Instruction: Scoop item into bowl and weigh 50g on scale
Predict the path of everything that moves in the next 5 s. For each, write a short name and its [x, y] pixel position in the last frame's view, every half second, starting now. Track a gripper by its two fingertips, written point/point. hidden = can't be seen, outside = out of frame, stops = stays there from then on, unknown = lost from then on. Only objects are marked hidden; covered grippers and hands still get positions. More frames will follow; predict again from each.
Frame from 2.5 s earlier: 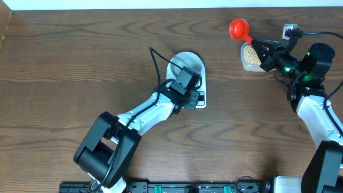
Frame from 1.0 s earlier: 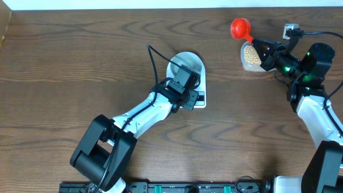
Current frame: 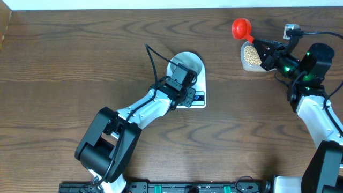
red plastic scoop: [243, 30] [243, 31] [242, 31] [242, 32] [242, 33] [242, 33] [243, 32] [247, 31] [251, 29] [254, 29] [257, 29]
robot's left gripper: [187, 93]/[187, 93] [189, 96]/[190, 96] [190, 96]/[191, 97] [190, 96]/[191, 97] [190, 96]/[191, 97] [192, 95]/[192, 96] [189, 94]/[190, 95] [176, 87]/[177, 88] [162, 83]/[163, 84] [188, 98]/[189, 98] [189, 93]/[190, 94]
robot's right gripper: [254, 41]/[254, 41] [254, 42]/[254, 42] [254, 42]/[254, 42] [253, 43]/[253, 43] [253, 43]/[253, 43] [254, 43]/[254, 43] [254, 43]/[254, 43] [257, 41]/[257, 41] [261, 40]/[261, 40] [264, 40]/[264, 40] [265, 40]/[265, 40]

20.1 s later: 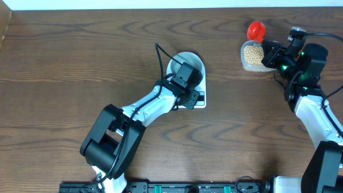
robot's left gripper: [190, 97]/[191, 97] [190, 97]/[190, 98] [188, 99]/[188, 99] [188, 97]/[188, 98] [188, 97]/[189, 97] [192, 95]/[193, 95] [191, 97]/[192, 97] [191, 96]/[192, 97] [191, 93]/[192, 93] [178, 84]/[178, 84] [152, 73]/[175, 79]

